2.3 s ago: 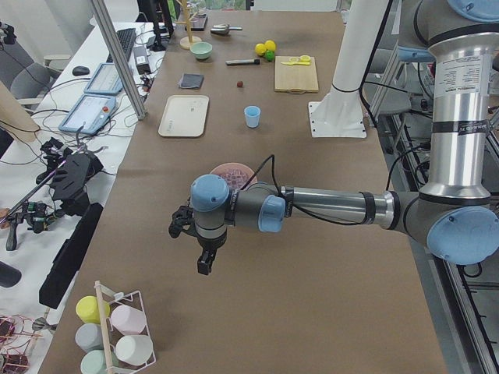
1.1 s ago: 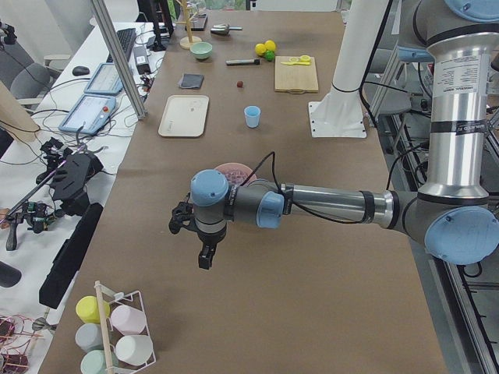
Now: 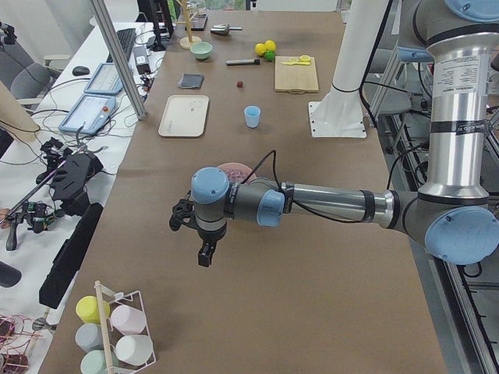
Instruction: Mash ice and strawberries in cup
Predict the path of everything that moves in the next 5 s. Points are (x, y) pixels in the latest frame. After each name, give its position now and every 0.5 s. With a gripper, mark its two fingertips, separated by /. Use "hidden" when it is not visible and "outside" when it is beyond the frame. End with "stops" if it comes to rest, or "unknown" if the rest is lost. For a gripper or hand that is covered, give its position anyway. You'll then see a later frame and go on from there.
robot's left gripper: (209, 263)/(219, 237) (213, 264)/(223, 239) (212, 262)/(222, 236) (210, 248)/(222, 224) (219, 210)/(231, 190) (227, 197)/(241, 182) (237, 194)/(249, 182) (242, 193)/(250, 184) (240, 193)/(248, 185) (241, 194)/(249, 186) (242, 197)/(250, 188)

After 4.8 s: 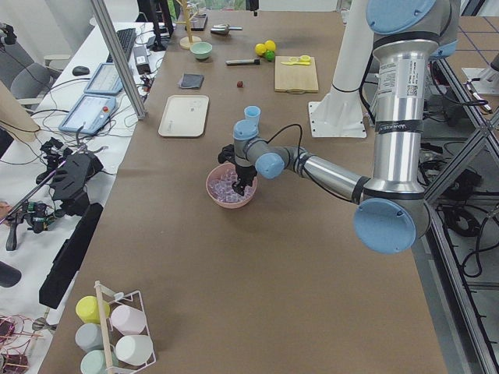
clear ice cube: (239, 192) (239, 191) (239, 191) (233, 179) (235, 142) (239, 117) (246, 112) (249, 110) hidden hidden hidden
robot's left gripper: (242, 196)/(250, 187) (243, 197)/(249, 189) (244, 194)/(247, 190) (237, 182)/(240, 178) (232, 140)/(234, 135) (242, 116)/(242, 112) (249, 109)/(250, 106) (250, 112)/(252, 102) (240, 121)/(244, 108) (230, 149)/(236, 136) (232, 180)/(238, 165)

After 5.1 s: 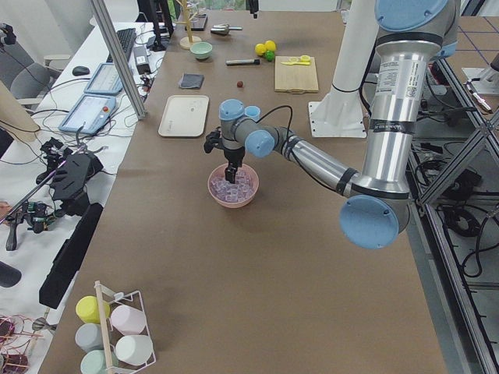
clear ice cube: (236, 198) (236, 198) (236, 198) (236, 198) (236, 199) (236, 199) (233, 189) (229, 175) (233, 149) (248, 111) (250, 110)
robot's left gripper: (233, 183)/(239, 168) (231, 190)/(242, 177) (227, 195)/(241, 185) (233, 199)/(247, 190) (237, 206)/(250, 198) (238, 205)/(248, 200) (239, 201)/(243, 198) (233, 176)/(236, 173) (240, 135)/(242, 132) (251, 111)/(252, 108) (253, 108)/(254, 105)

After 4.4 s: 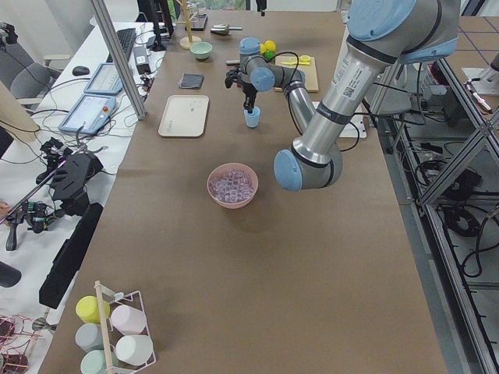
robot's left gripper: (250, 114)/(251, 111) (253, 109)/(254, 106) (253, 108)/(255, 103) (251, 110)/(254, 99) (238, 129)/(242, 118) (225, 158)/(229, 147) (219, 174)/(223, 166) (220, 183)/(223, 173) (222, 185)/(225, 175) stops

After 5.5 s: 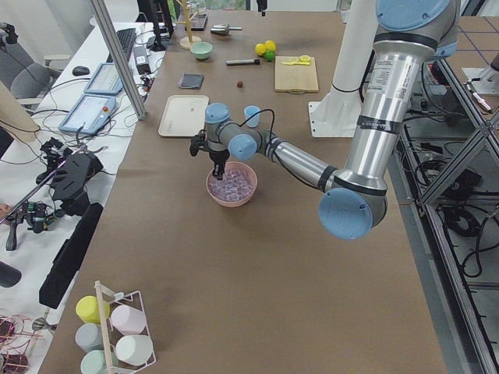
clear ice cube: (218, 179) (229, 150) (240, 121) (245, 114) (249, 113) (251, 112) hidden hidden hidden hidden hidden
robot's left gripper: (220, 180)/(222, 175) (219, 154)/(221, 149) (237, 122)/(237, 117) (252, 109)/(252, 105) (254, 111)/(254, 103) (248, 116)/(248, 102) (240, 132)/(242, 117) (241, 137)/(243, 121) (241, 137)/(243, 121) (235, 142)/(238, 126) (225, 173)/(232, 156)
robot's right gripper: (263, 16)/(259, 12) (262, 16)/(259, 12) (256, 16)/(252, 11) (250, 17)/(246, 13) (243, 24)/(240, 20) (242, 52)/(241, 48) (244, 78)/(243, 73) (239, 87)/(238, 80) (239, 87)/(238, 83) stops

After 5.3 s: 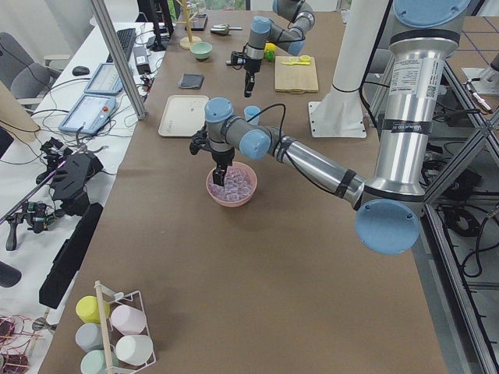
red strawberry: (247, 96) (250, 104) (252, 111) stops
robot's right gripper: (247, 98)/(246, 95) (250, 106)/(249, 103) (249, 110)/(249, 103) (240, 92)/(240, 85) (230, 68)/(231, 61) (226, 63)/(227, 55) (227, 61)/(228, 54) (230, 63)/(230, 56) stops

